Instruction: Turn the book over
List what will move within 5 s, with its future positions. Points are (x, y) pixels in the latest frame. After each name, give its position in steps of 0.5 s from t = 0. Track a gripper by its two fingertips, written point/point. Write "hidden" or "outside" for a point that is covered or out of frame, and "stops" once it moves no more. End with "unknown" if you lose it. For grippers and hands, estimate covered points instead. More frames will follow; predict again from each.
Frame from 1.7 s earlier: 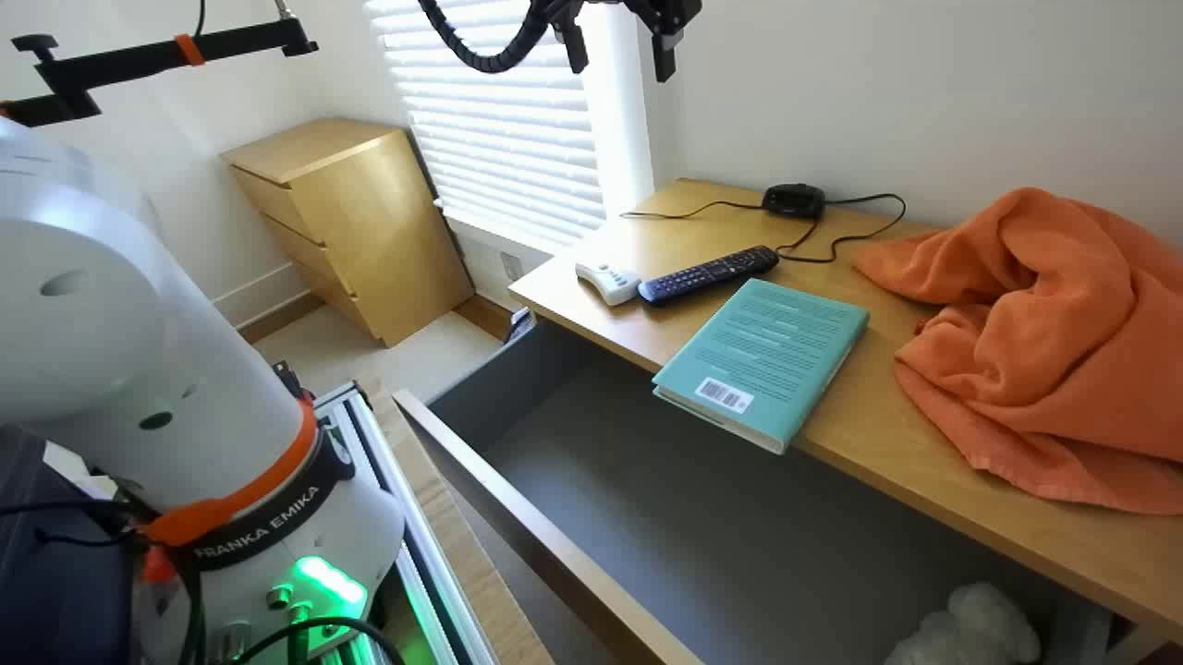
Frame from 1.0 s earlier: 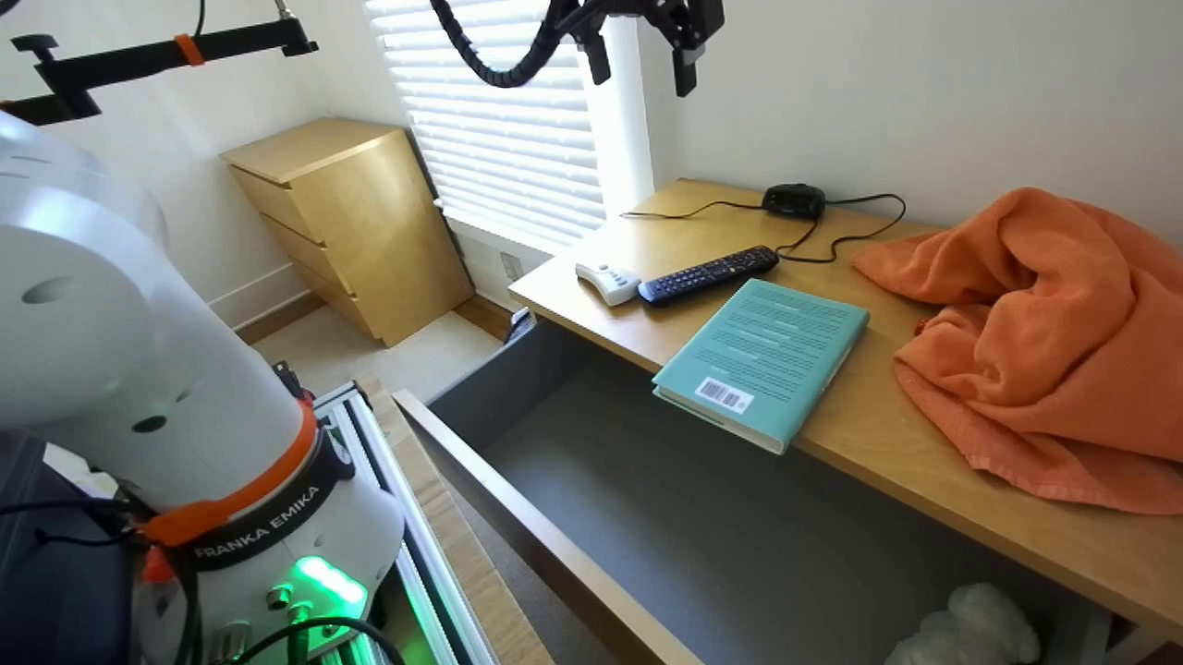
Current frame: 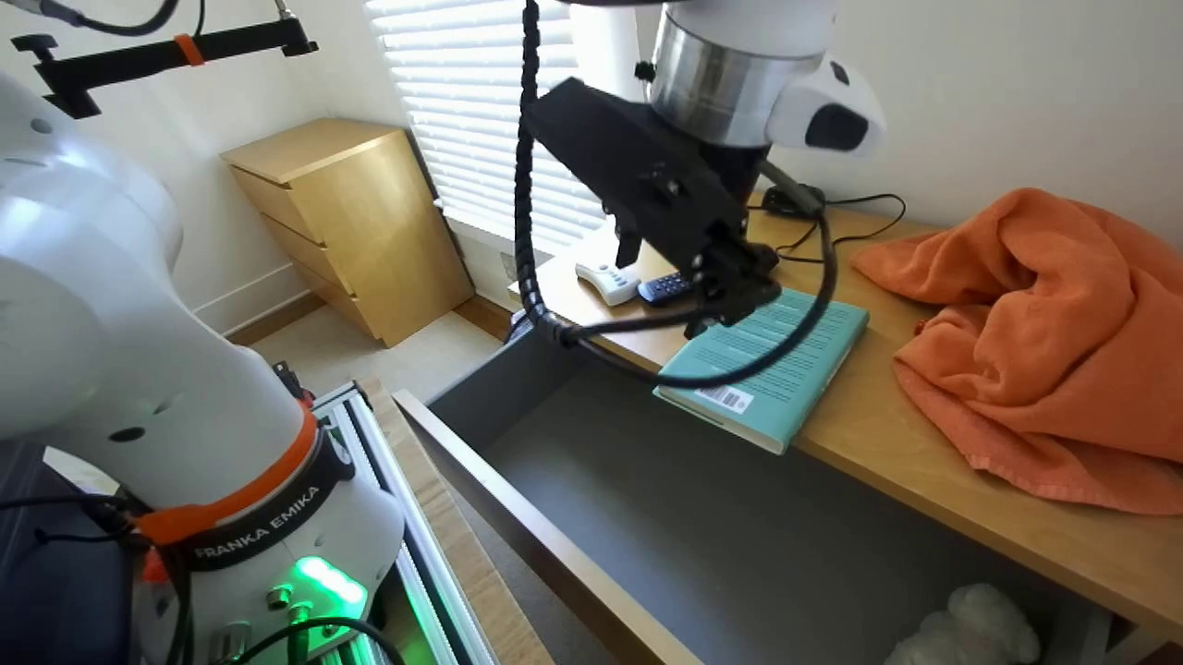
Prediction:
teal hardcover book: (763, 360) (763, 360) (763, 360) (763, 360) (763, 360) (763, 360) (763, 359) (765, 354) (776, 340) (788, 317) (792, 309)
gripper: (693, 333)/(628, 270) (700, 409)/(635, 333) (724, 430)/(661, 349) (762, 500)/(705, 415) (782, 492)/(731, 413) (773, 475)/(732, 399) (760, 460)/(733, 403) (755, 435)/(740, 399) (769, 415)/(752, 381) (783, 374)/(759, 344) (784, 362)/(755, 336)

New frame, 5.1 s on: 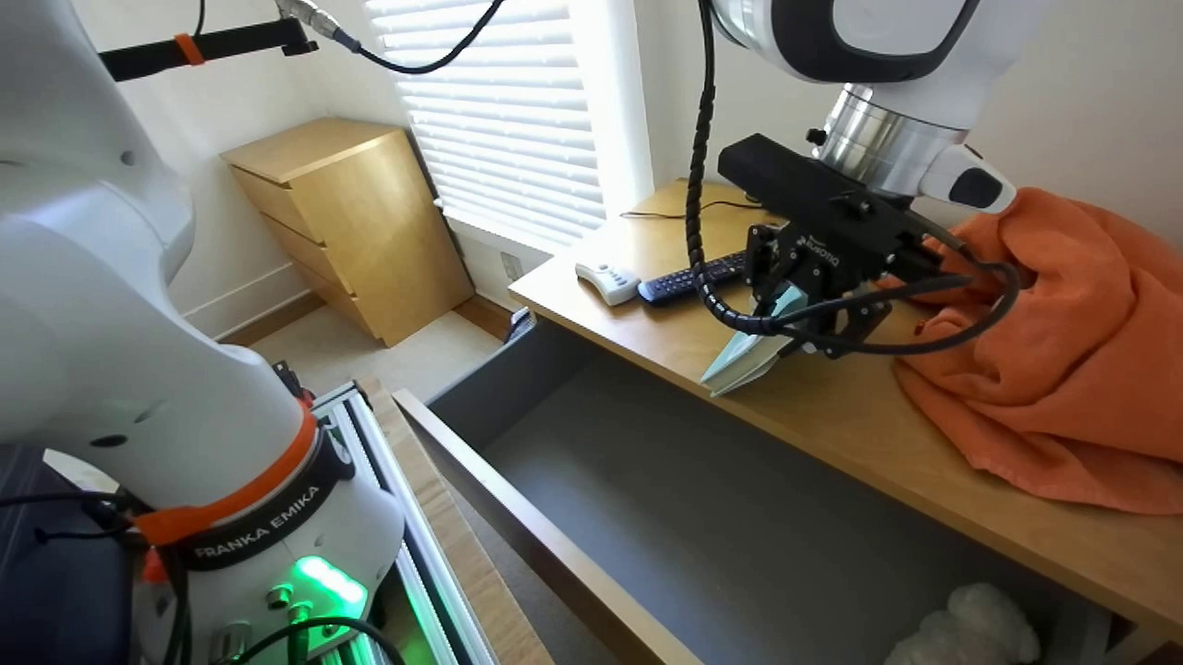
teal hardcover book: (793, 307) (796, 307) (795, 303) (800, 296) (807, 298) (810, 300) (810, 303) (812, 308) (830, 316) stops
gripper: (785, 362)/(755, 337) (817, 348)/(781, 329) (795, 339)/(760, 327) (787, 337)/(754, 327) (808, 332)/(774, 329) (810, 333)/(777, 334) (815, 331)/(781, 334) (802, 316)/(771, 325) (797, 333)/(768, 339) (796, 333)/(773, 336) (783, 328)/(761, 329)

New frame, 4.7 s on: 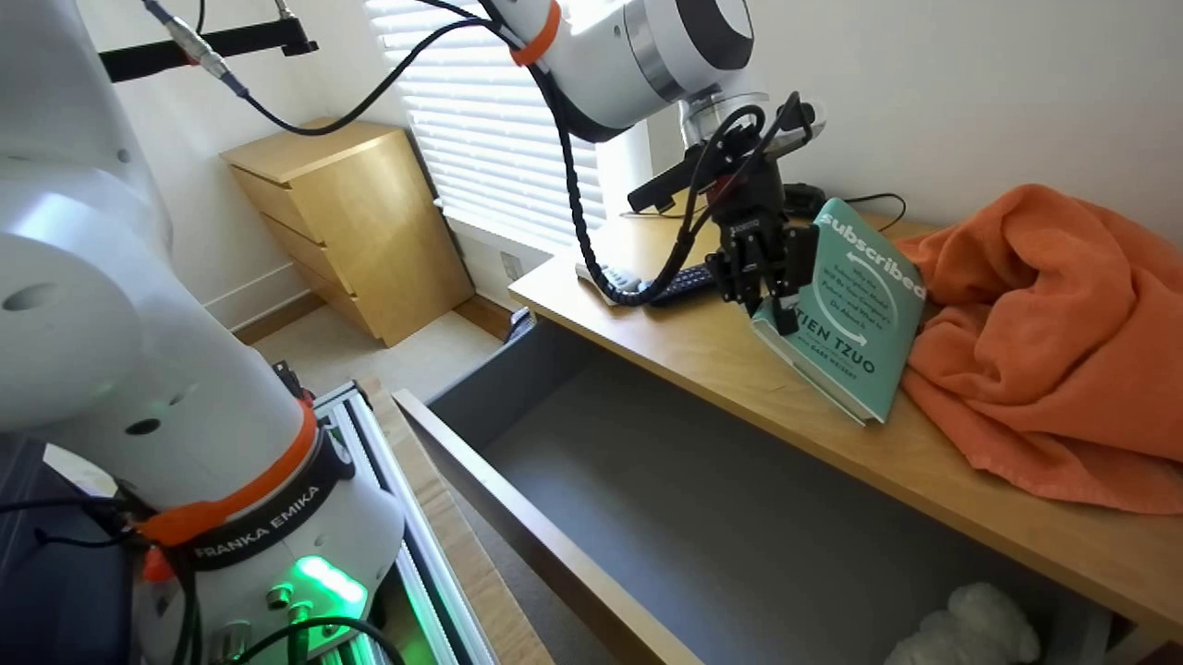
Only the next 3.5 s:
teal hardcover book: (841, 312) (836, 323) (830, 333) (826, 342) stops
gripper: (791, 331)/(769, 334) (777, 327)/(751, 329) (753, 342)/(727, 342) (773, 321)/(717, 320) (807, 266)/(736, 266) (833, 206)/(751, 205) (825, 185)/(740, 185) (828, 177)/(741, 177)

